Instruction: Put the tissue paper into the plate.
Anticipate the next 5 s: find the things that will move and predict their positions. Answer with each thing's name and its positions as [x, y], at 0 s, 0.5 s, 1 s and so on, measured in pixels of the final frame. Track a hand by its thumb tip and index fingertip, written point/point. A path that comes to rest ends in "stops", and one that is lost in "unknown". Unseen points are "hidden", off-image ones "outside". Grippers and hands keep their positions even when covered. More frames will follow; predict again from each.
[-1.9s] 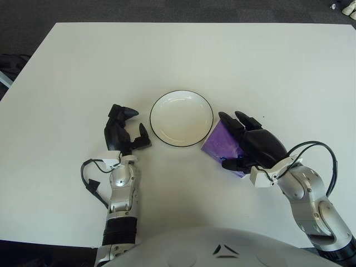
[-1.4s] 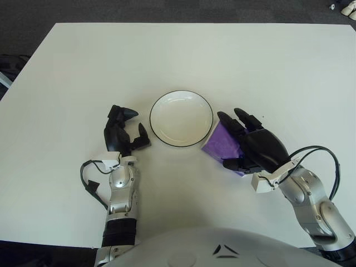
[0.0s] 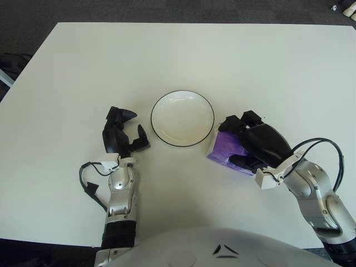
purple tissue pack: [238, 148] [239, 148] [241, 149] [242, 148] [243, 145] [244, 142] [244, 139] stops
right robot hand: [230, 159]/[219, 130] [233, 158]/[222, 130] [235, 157]/[225, 131] [237, 153]/[229, 130] [239, 148]/[235, 128] [240, 142]/[241, 126] [241, 136]/[244, 123] [241, 130]/[244, 118] [242, 126]/[244, 114] [241, 123]/[242, 112] [235, 134]/[233, 104]

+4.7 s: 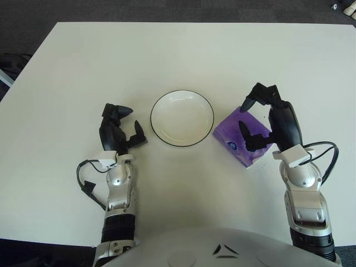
purple tissue pack: [243, 136] [243, 136] [243, 136] [244, 135] [243, 134] [241, 131] [239, 127] [236, 127] [236, 128] stops
left robot hand: [136, 121]/[132, 111] [136, 121]/[132, 111] [136, 121]/[132, 111] [136, 122]/[132, 112] [135, 124]/[132, 114] [135, 125]/[132, 114] [135, 125]/[132, 115] [135, 126]/[131, 115] stops
right robot hand: [240, 122]/[241, 111] [232, 142]/[227, 100] [235, 161]/[232, 103] [237, 167]/[230, 110] [236, 166]/[229, 109] [234, 161]/[226, 106] [232, 156]/[223, 102] [229, 154]/[219, 103] [229, 152]/[217, 108] [230, 150]/[216, 110] [231, 149]/[217, 113]

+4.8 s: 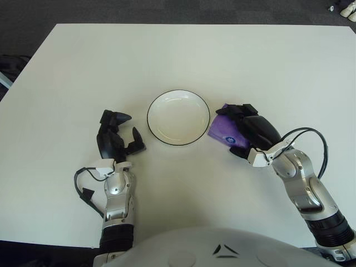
purple tissue pack: [235, 129] [235, 130] [235, 131] [237, 127] [237, 123] [237, 118] [237, 113] [219, 103] [209, 98] [205, 98] [201, 104]
left robot hand: [134, 128]/[131, 118] [134, 128]/[131, 118] [133, 127]/[130, 117] [133, 127]/[129, 117] [133, 126]/[128, 116] [133, 125]/[128, 115] [133, 124]/[129, 113] [133, 123]/[129, 112] [134, 122]/[130, 111] stops
right robot hand: [230, 149]/[216, 112] [231, 149]/[217, 115] [230, 147]/[220, 115] [231, 142]/[230, 110] [233, 135]/[242, 105] [234, 127]/[247, 99] [234, 118]/[249, 93] [218, 112]/[226, 83] [208, 113]/[209, 83] [207, 115]/[201, 89] [204, 121]/[192, 98]

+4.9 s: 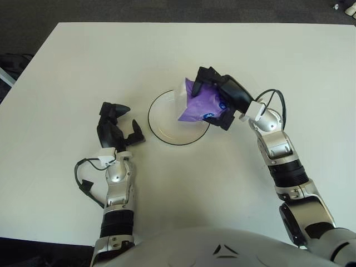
purple tissue pack: [201, 101] [200, 113] [196, 116] [194, 114] stops
right robot hand: [204, 119]/[194, 95] [204, 128]/[188, 107] [201, 131]/[184, 113] [200, 133]/[176, 96] [200, 134]/[171, 84] [202, 134]/[175, 78] [207, 131]/[184, 68] [212, 128]/[193, 58] [226, 114]/[221, 60] [241, 96]/[241, 75] [241, 97]/[241, 91]

